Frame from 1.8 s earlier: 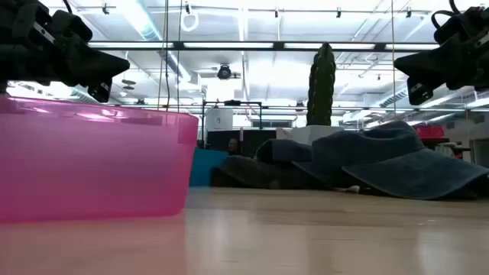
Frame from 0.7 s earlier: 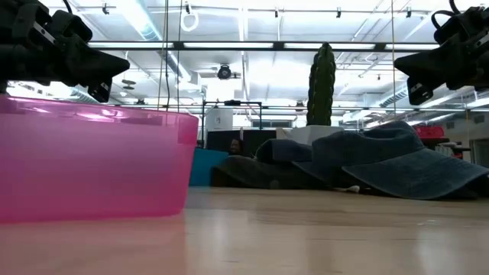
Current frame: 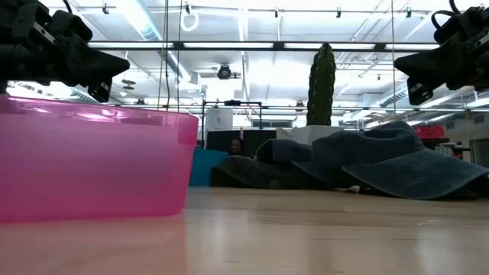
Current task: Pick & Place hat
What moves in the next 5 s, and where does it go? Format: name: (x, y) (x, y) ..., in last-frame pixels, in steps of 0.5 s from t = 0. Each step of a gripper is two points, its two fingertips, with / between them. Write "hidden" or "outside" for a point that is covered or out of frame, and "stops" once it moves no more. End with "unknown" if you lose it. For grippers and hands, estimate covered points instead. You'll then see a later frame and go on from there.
robot's left gripper: (128, 66)/(127, 65) (128, 66)/(127, 65) (128, 66)/(127, 64) (128, 66)/(127, 65) (128, 66)/(127, 65) (129, 66)/(128, 65) (135, 44)/(135, 43) outside outside outside outside
robot's right gripper: (395, 64)/(393, 65) (395, 64)/(393, 65) (395, 64)/(393, 65) (395, 64)/(393, 65) (395, 64)/(393, 65) (395, 64)/(393, 65) (387, 47)/(386, 48) outside outside outside outside

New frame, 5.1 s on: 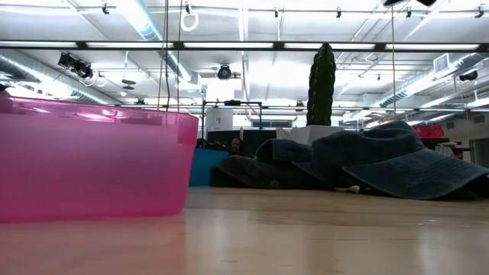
blue denim cap: (393, 159) (393, 159) (393, 160) (393, 162) (393, 164) (400, 134) (380, 71) (330, 14) (297, 25) (281, 39) (277, 35)
robot's left gripper: outside outside outside outside outside outside outside outside outside (232, 10)/outside (260, 4)/outside
robot's right gripper: outside/(385, 10) (379, 43)/(392, 54) (380, 77)/(395, 81) (385, 118)/(405, 123) (387, 146)/(403, 150) (400, 138)/(401, 138) (367, 65)/(367, 65) (326, 10)/(326, 11) (297, 26)/(296, 27) (280, 34)/(279, 34) (274, 26)/(274, 27)

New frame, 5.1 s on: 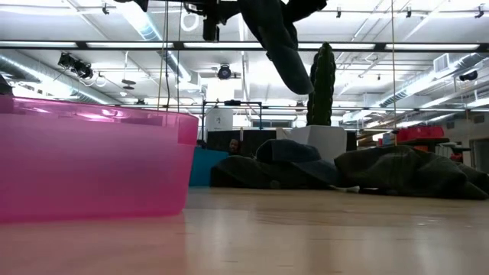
blue denim cap: (276, 34) (277, 33) (246, 34) (200, 42) (182, 48) (178, 38) (164, 31) (151, 48) (117, 38) (79, 59) (57, 84)
robot's left gripper: (260, 3)/outside outside outside outside (195, 7)/(195, 7) outside outside outside outside outside outside
robot's right gripper: (274, 26)/(274, 27) (273, 25)/(273, 25) (285, 21)/(286, 26) outside/(310, 7) outside/(311, 8) outside/(311, 8) (313, 1)/(314, 11) (325, 12)/(325, 22) (326, 11)/(326, 22) (317, 3)/(321, 16) outside/(317, 13)

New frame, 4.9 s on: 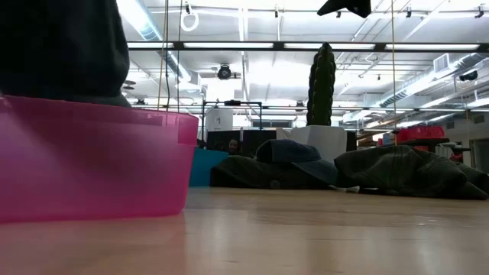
blue denim cap: (63, 80) (37, 99) (53, 105) (50, 118) (44, 141) (38, 147) (37, 156) (37, 162) stops
robot's left gripper: outside outside (107, 16)/(107, 15) (87, 50)/(87, 48) (22, 79)/(23, 78) outside (8, 102)/(9, 101) outside outside outside (105, 22)/(118, 5)
robot's right gripper: outside/(318, 14) outside/(313, 13) outside/(313, 13) outside/(313, 13) outside/(313, 13) outside/(312, 13) outside/(312, 13) (310, 0)/(312, 13) (309, 4)/(311, 17) (310, 6)/(313, 18) (314, 14)/(317, 25)

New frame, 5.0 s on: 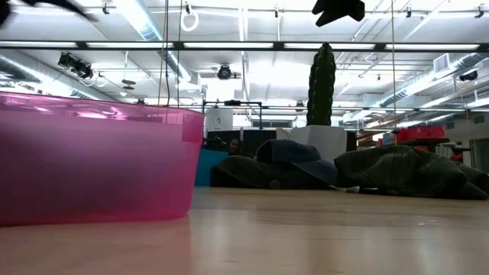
navy baseball cap: (298, 160) (298, 160) (298, 160) (298, 160) (298, 160) (298, 160) (299, 162) (301, 162) (307, 142) (311, 88) (307, 50)
robot's left gripper: (105, 22)/(118, 5) (199, 43)/(209, 30) (245, 6)/outside outside outside outside outside outside outside outside (232, 10)/outside
robot's right gripper: (314, 14)/(317, 25) (332, 28)/(337, 38) (349, 16)/(352, 22) (335, 44)/(336, 52) (313, 85)/(313, 90) (312, 127)/(312, 126) (305, 156)/(304, 153) (304, 163)/(304, 162) (304, 136)/(304, 136) (309, 75)/(309, 76) (305, 22)/(305, 22)

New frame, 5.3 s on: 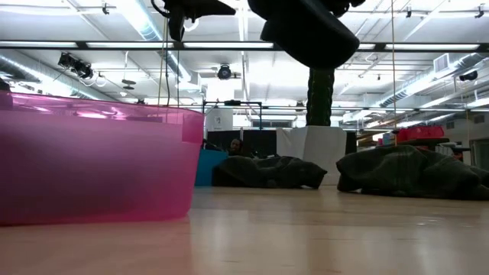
navy baseball cap: (304, 27) (302, 28) (302, 27) (306, 29) (295, 22) (258, 10) (234, 4) (160, 7) (128, 23) (112, 50) (116, 80)
robot's left gripper: (234, 11)/outside (248, 11)/outside (259, 17)/outside (262, 1)/outside outside outside outside outside outside outside outside
robot's right gripper: (300, 7)/(300, 7) (295, 13)/(295, 13) (294, 8)/(294, 8) (297, 12)/(297, 12) outside/(301, 5) outside outside/(346, 10) outside/(344, 8) outside/(337, 11) outside/(333, 8) outside/(333, 8)

